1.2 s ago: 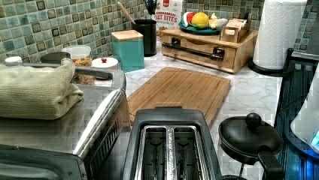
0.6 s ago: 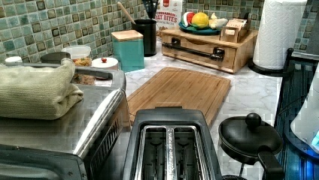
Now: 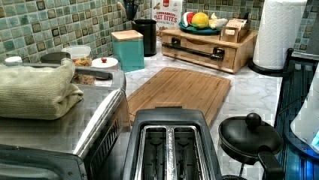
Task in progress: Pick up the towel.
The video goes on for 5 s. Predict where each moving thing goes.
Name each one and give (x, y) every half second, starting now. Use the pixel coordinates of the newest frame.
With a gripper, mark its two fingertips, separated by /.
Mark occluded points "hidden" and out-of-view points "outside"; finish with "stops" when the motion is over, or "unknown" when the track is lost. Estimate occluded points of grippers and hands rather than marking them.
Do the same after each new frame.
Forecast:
folded green towel: (35, 91) (35, 91) (35, 91) (35, 91) (35, 91) (35, 91) (35, 91) (35, 92) (35, 89) (32, 83) (31, 74)
black and blue robot gripper: (129, 19)/(133, 21) (116, 21)/(121, 23) (99, 24)/(110, 27) (73, 15)/(95, 28) (65, 16)/(85, 33) (56, 19)/(76, 40) (40, 41)/(64, 51) (22, 66)/(51, 63) (14, 80)/(39, 71) (19, 77)/(28, 70) (19, 65)/(27, 59)

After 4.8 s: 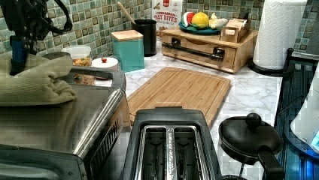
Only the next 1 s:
folded green towel: (28, 82) (46, 40) (88, 5)

